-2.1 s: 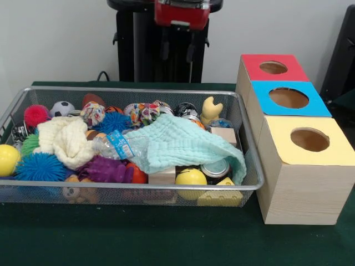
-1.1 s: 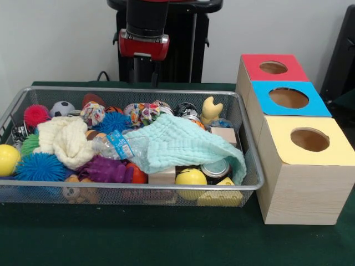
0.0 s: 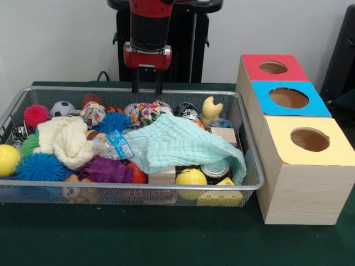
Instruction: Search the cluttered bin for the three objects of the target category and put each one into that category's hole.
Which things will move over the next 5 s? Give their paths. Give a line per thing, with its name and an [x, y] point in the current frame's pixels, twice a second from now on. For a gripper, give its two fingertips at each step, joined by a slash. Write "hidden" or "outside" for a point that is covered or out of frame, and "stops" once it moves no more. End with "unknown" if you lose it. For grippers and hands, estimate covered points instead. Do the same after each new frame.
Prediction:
gripper: [153, 94]/[136, 93] [154, 95]/[137, 94] [151, 98]/[134, 97] [144, 104]/[127, 103] [139, 110]/[120, 108] [142, 128]/[124, 127] [144, 132]/[126, 131] [144, 132]/[126, 130] [147, 132]/[129, 131] [148, 125]/[130, 123] [145, 118]/[134, 117]

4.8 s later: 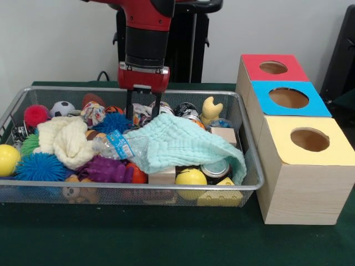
crumpled multicolored paper: [144, 116] [145, 118] [145, 118] [145, 117] [145, 116] [145, 116] [148, 118] [149, 118] [148, 118] [153, 106] [165, 94]
green spiky rubber ball: hidden hidden hidden hidden hidden hidden hidden hidden hidden [162, 123] [176, 116]
gripper: [149, 120]/[130, 119] [141, 118]/[141, 118] [142, 118]/[142, 118] [152, 119]/[133, 117] [152, 118]/[133, 117] [152, 121]/[133, 120] [156, 130]/[138, 129] [149, 132]/[149, 132] [149, 132]/[149, 132] [155, 118]/[155, 118] [173, 104]/[173, 104]

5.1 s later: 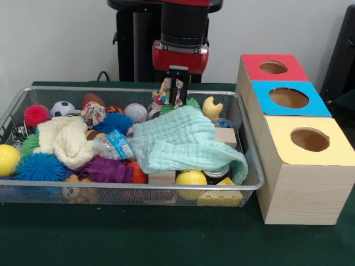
crumpled multicolored paper: [168, 92] [181, 83] [184, 74] [183, 70] [148, 95] [134, 112] [133, 114] stops
green spiky rubber ball: [180, 114] [193, 109] [196, 102] [195, 100] [170, 118] [161, 125] stops
gripper: [174, 104]/[174, 104] [189, 95]/[189, 95] [192, 82]/[192, 82] [190, 81]/[190, 81] [189, 79]/[168, 76] [176, 80]/[155, 77] [176, 86]/[155, 83] [160, 100]/[140, 96] [138, 105]/[119, 102] [144, 109]/[125, 107] [151, 116]/[132, 114]

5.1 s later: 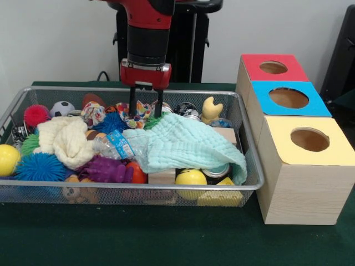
crumpled multicolored paper: [135, 115] [132, 113] [129, 110] [128, 109] [132, 110] [138, 111] [143, 103] [155, 91] [174, 86] [194, 82] [211, 73]
gripper: [152, 117]/[134, 115] [147, 115]/[129, 114] [138, 113]/[120, 111] [137, 113]/[119, 110] [133, 114]/[133, 114] [140, 116]/[140, 116] [142, 103]/[142, 103] [156, 91]/[156, 91] [175, 88]/[175, 88] [193, 85]/[193, 85] [212, 73]/[212, 73]

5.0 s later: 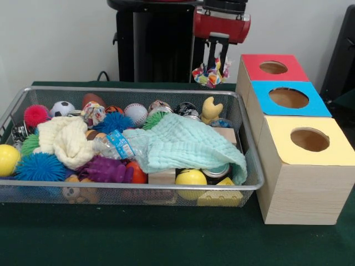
crumpled multicolored paper: [211, 73] [224, 59] [241, 48] [245, 57] [251, 73] [270, 79] [282, 81] [287, 86] [292, 93] [300, 98] [307, 108]
gripper: [204, 79]/[204, 79] [221, 64]/[221, 64] [235, 52]/[235, 52] [243, 52]/[243, 52] [244, 70]/[244, 70] [261, 80]/[261, 80] [279, 81]/[279, 81] [283, 84]/[283, 84] [287, 90]/[287, 90] [297, 96]/[297, 96] [303, 104]/[303, 104]

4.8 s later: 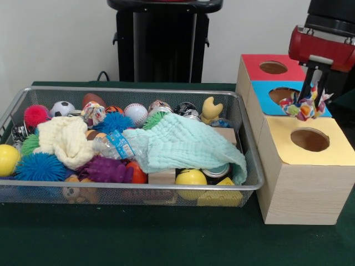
crumpled multicolored paper: [305, 104] [311, 118] [313, 122] [312, 127] [311, 131] [308, 133] [308, 137] [308, 141] [309, 142] stops
gripper: [303, 105]/[303, 105] [311, 117]/[311, 117] [314, 122]/[314, 122] [314, 127]/[314, 127] [310, 130]/[310, 130] [308, 133]/[308, 133] [306, 139]/[306, 139] [303, 145]/[303, 145] [307, 146]/[307, 146] [307, 148]/[307, 148] [307, 150]/[307, 150]

